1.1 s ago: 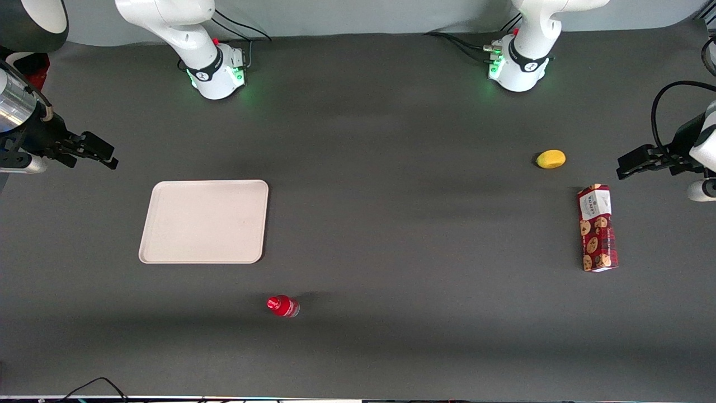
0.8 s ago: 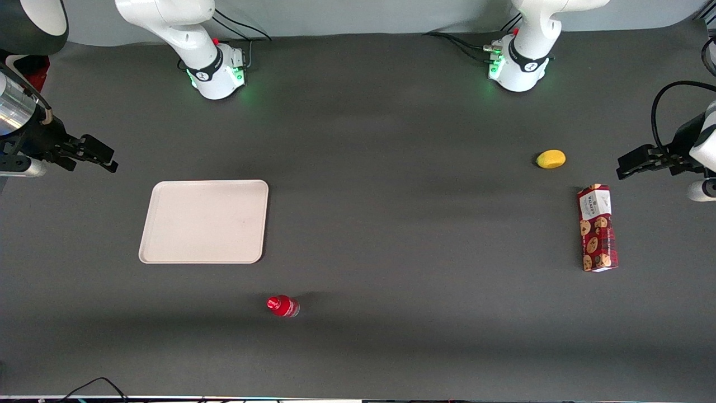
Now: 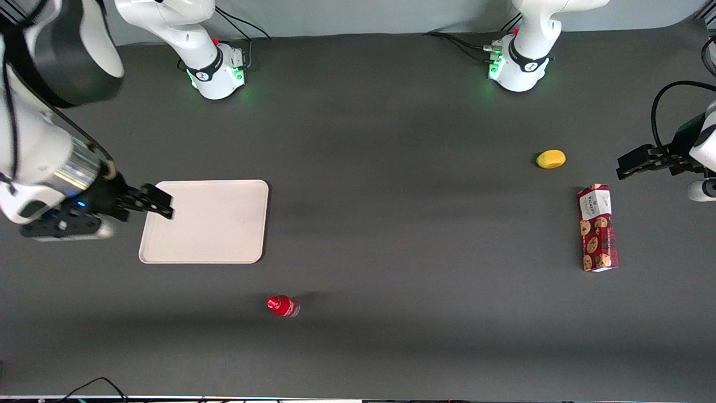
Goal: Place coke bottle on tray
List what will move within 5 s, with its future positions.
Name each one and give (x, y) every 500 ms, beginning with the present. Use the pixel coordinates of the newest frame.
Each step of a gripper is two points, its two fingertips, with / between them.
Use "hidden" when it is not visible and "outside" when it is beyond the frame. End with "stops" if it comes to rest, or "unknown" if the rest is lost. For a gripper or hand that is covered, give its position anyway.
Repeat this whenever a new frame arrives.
red coke bottle: (283, 306) (283, 306) (283, 306) (283, 306) (283, 306) (283, 306) (284, 306) (278, 300) (257, 284) (236, 267) (188, 240)
gripper: (130, 217)/(171, 215) (203, 260)/(242, 260) (241, 291)/(277, 290) (255, 303)/(289, 301) (262, 304)/(290, 302) (263, 309)/(286, 307) (269, 310)/(286, 308) (271, 310)/(283, 309) (268, 299)/(280, 298) (229, 276)/(244, 274) (164, 237)/(180, 233)

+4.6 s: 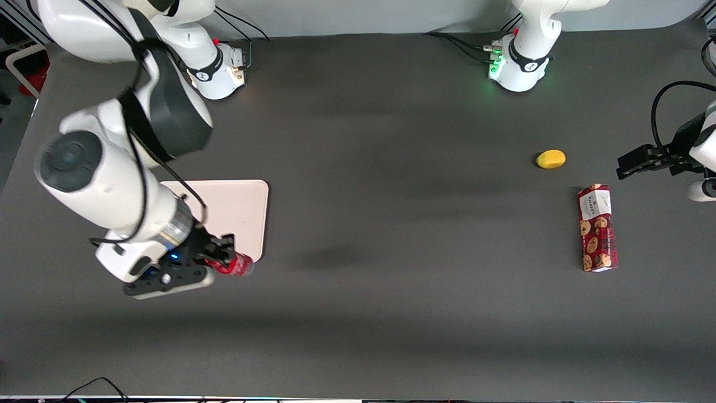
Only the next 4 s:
red coke bottle: (232, 263) (175, 233) (129, 207) (139, 208) (151, 215) stops
gripper: (213, 267)/(228, 264) (149, 230)/(165, 225) (107, 207)/(121, 203) (122, 209)/(134, 205) (131, 214)/(142, 210) (134, 214)/(144, 210) (121, 218)/(148, 207) (89, 211)/(123, 201) (87, 189)/(127, 187)

